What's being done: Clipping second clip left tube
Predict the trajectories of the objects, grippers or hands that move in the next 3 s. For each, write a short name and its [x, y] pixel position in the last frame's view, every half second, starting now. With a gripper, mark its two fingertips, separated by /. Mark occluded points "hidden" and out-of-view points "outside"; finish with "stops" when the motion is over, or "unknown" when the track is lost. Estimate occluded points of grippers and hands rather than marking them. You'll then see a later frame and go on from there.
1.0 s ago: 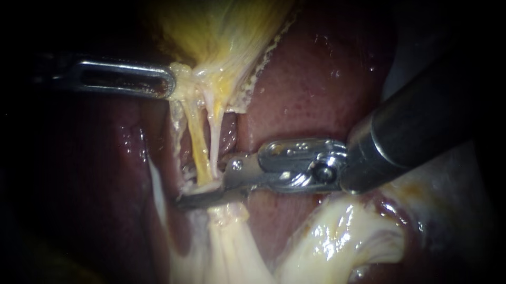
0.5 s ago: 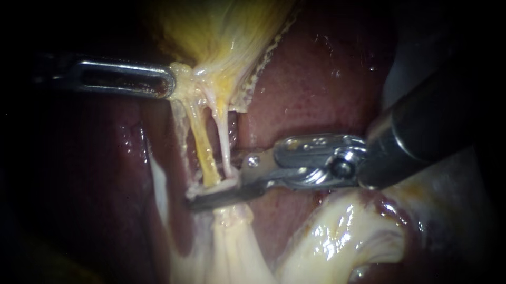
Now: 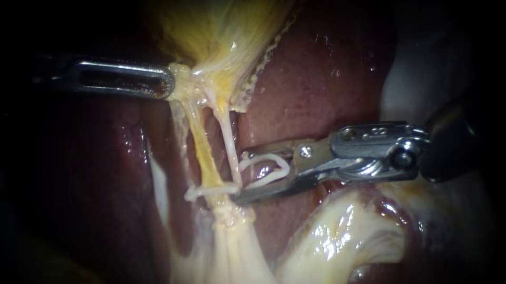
white surgical clip: [263, 171] [264, 162] [245, 171] [243, 169] [232, 173] [214, 181] [195, 189]
right gripper: [233, 199]/[243, 155] [226, 190]/[239, 143] [210, 202]/[222, 153] [212, 197]/[223, 153] [202, 199]/[211, 159] [182, 206]/[191, 170] [162, 212]/[171, 181]

